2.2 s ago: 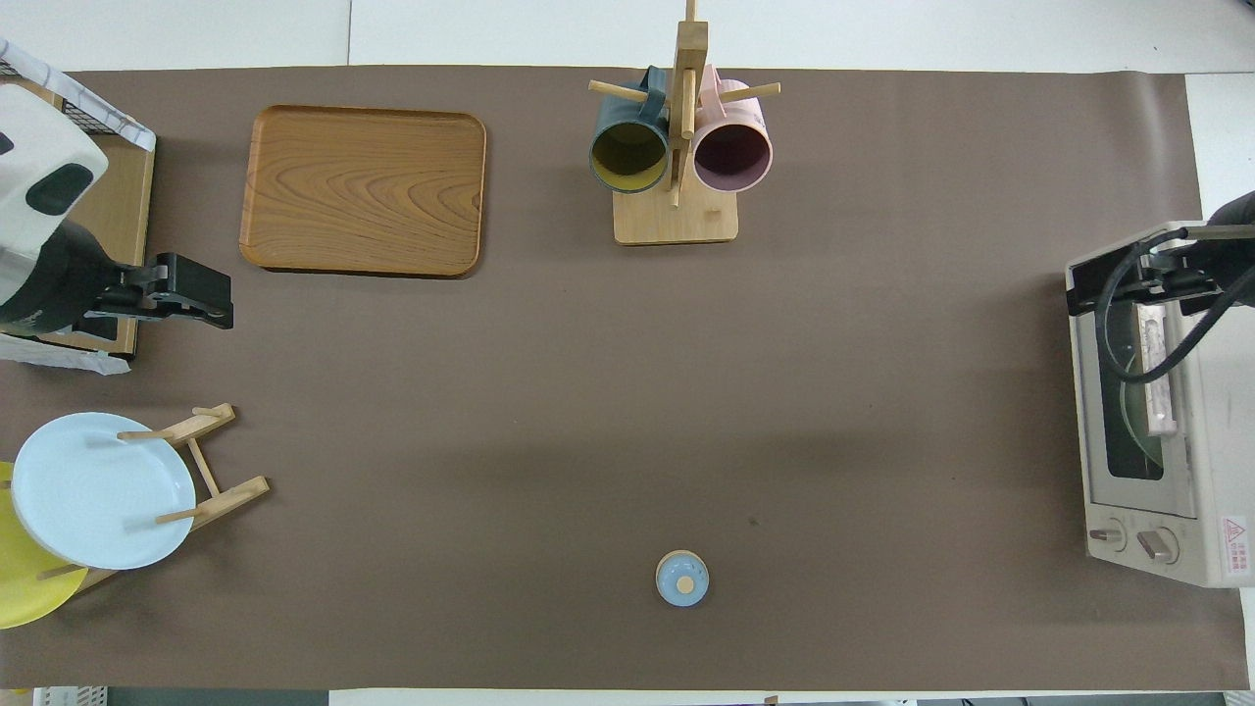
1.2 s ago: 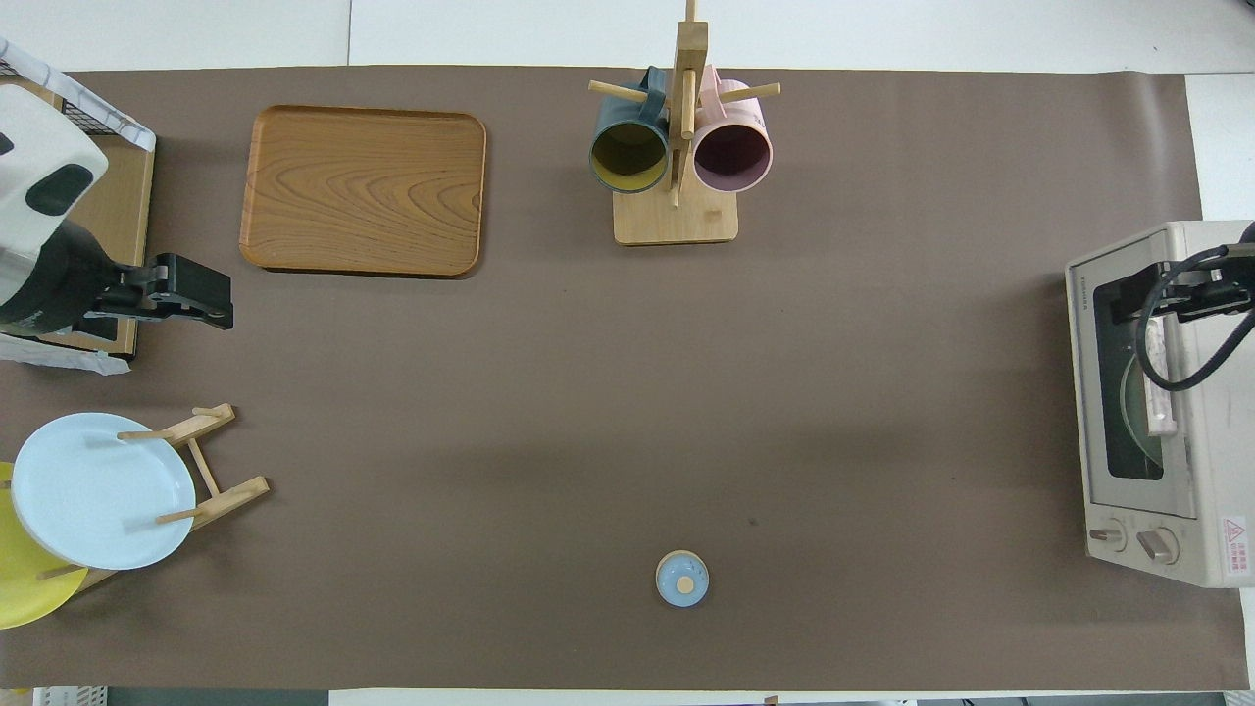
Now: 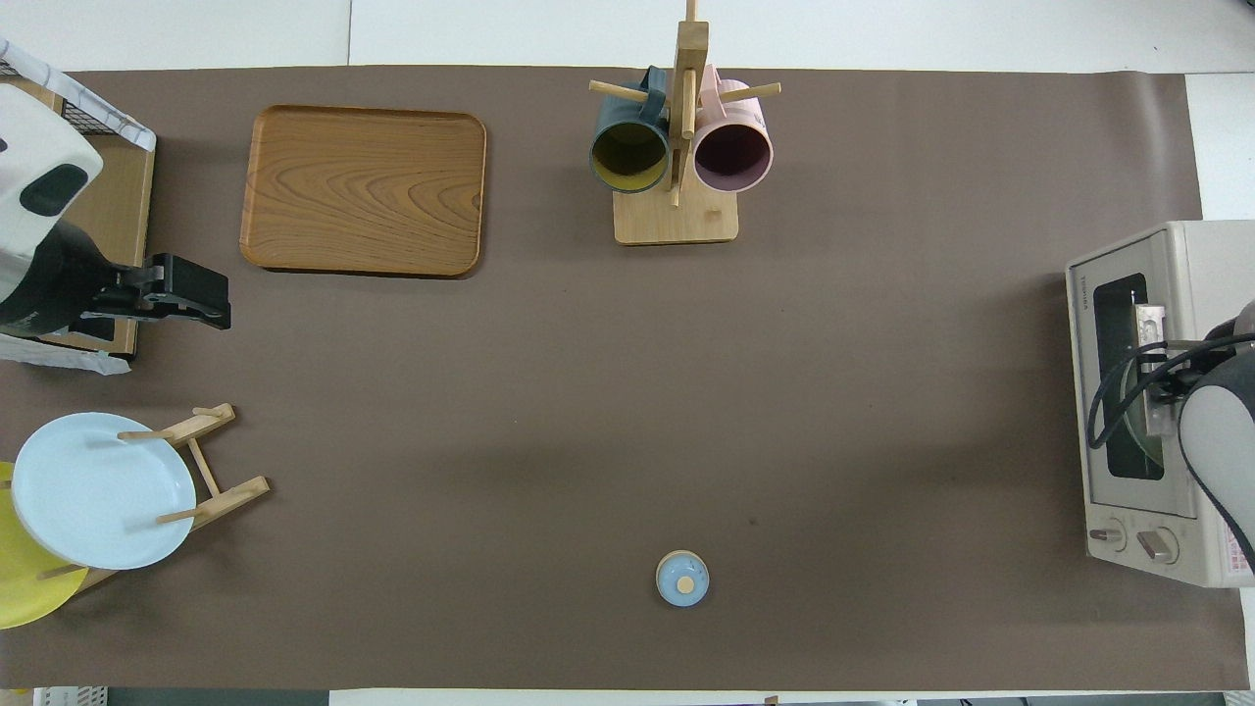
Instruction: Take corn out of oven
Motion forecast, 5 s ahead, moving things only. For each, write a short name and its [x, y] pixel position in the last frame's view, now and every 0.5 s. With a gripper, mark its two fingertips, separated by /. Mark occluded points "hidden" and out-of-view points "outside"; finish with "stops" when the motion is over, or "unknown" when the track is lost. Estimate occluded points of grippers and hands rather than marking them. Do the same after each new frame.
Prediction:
toaster oven door: [1132, 373] [1096, 376] [1049, 380] [1034, 381] [1023, 383] stops
pale green plate: [1133, 400] hidden hidden hidden [1133, 400] [1133, 400] hidden [1120, 400] hidden hidden [855, 382]
robot's right gripper: [1167, 392]/[1166, 391] [1086, 377]/[1085, 377] [992, 357]/[991, 357] [960, 360]/[959, 360] [942, 364]/[941, 364] [926, 355]/[924, 355] [1061, 385]/[1022, 380] [1060, 396]/[1022, 392] [1049, 403]/[1045, 403] [966, 364]/[963, 364] [700, 360]/[698, 360]

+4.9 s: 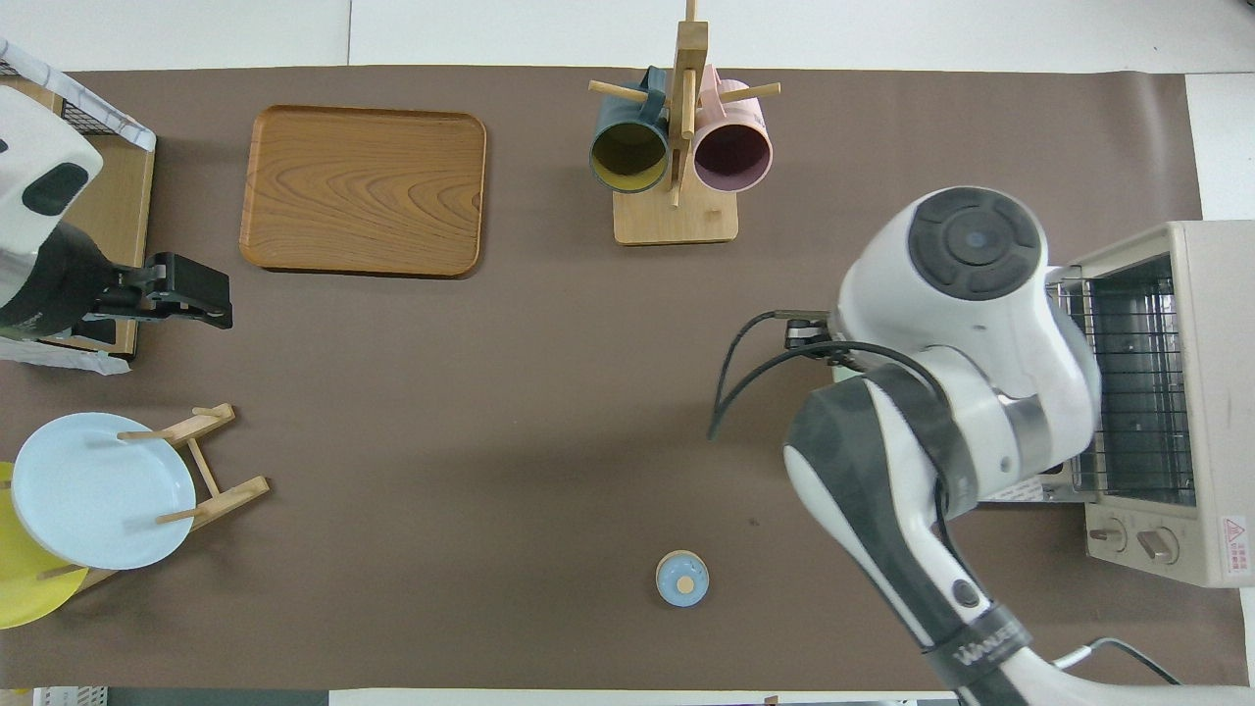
toaster oven door: [1018, 384] [1018, 384] [1018, 384] [1018, 384] [1018, 384] [1018, 384] [1033, 383] [1099, 374] [1123, 373] stops
pale green plate: [908, 384] [675, 373] hidden [671, 371] stops
yellow corn cob: hidden [700, 386] hidden [647, 378] [647, 378] [647, 378] [647, 378] [647, 378] [648, 377] [593, 328] [466, 229]
robot's left gripper: [216, 310]/[105, 327] [216, 301]/[106, 318] [230, 299]/[121, 315] [360, 322]/[259, 328] [597, 345]/[515, 355] [674, 352]/[603, 359] [678, 355]/[608, 362] [674, 358]/[618, 364] [670, 366]/[631, 370] [639, 317]/[603, 325] [472, 212]/[435, 223]
robot's right gripper: [758, 359]/[756, 359] [614, 358]/[612, 357] [659, 323]/[628, 310] [872, 318]/[871, 318] [923, 382]/[922, 381] [944, 390]/[943, 390] [960, 388]/[959, 388] [1114, 378]/[1113, 378] [1138, 375]/[1137, 375] [1159, 361]/[1148, 362] [1167, 348]/[1085, 352]

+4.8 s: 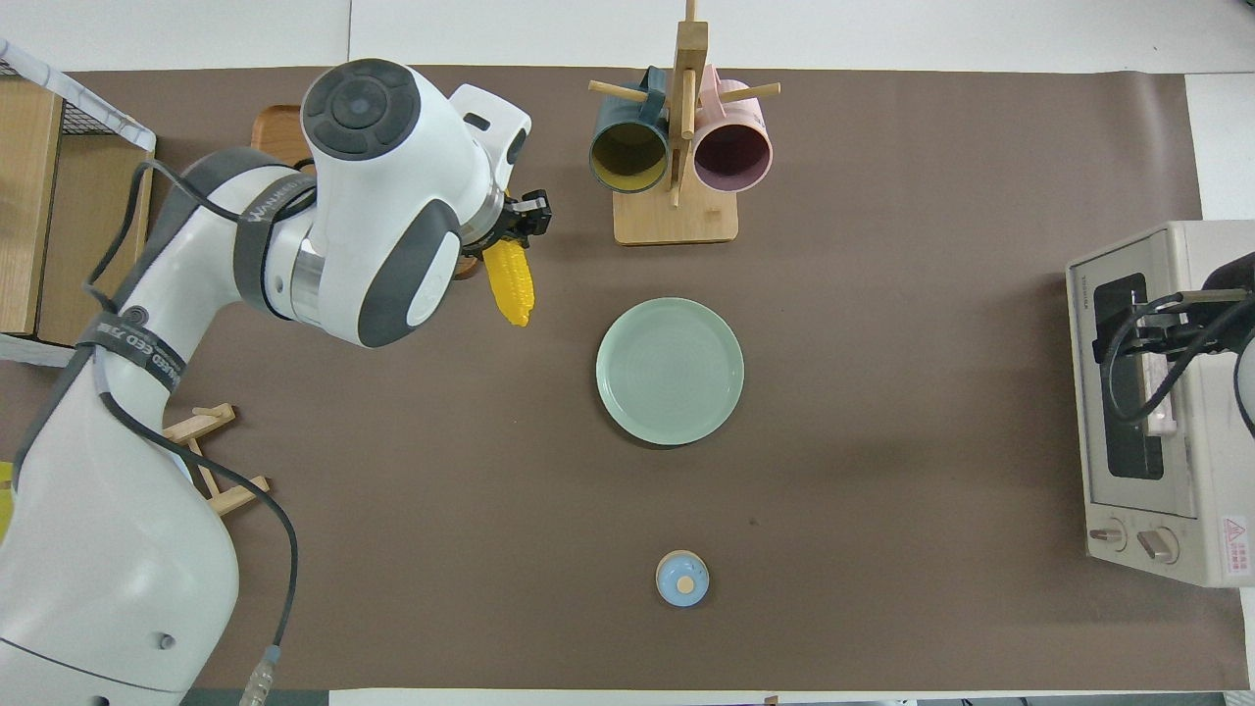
yellow corn cob: [502, 251] [405, 190] [387, 166] [369, 158] [361, 164] [376, 167] stops
robot's left gripper: [519, 233]/[482, 244] [409, 169]/[372, 177] [389, 141]/[354, 148] [369, 138]/[334, 141] [375, 149]/[330, 151] [385, 149]/[316, 151] [374, 146]/[300, 153] [276, 192]/[175, 206] [217, 319]/[99, 338] [249, 325]/[138, 342] [246, 334]/[134, 350]
robot's right gripper: [1167, 349]/[1109, 351] [1164, 341]/[1065, 349] [1171, 323]/[1068, 333] [1177, 315]/[1076, 322] [1215, 303]/[1112, 305] [1217, 316]/[1114, 317] [1222, 354]/[1117, 353] [1233, 337]/[1127, 335] [1228, 334]/[1122, 333] [1225, 331]/[1119, 331] outside/[1149, 341]

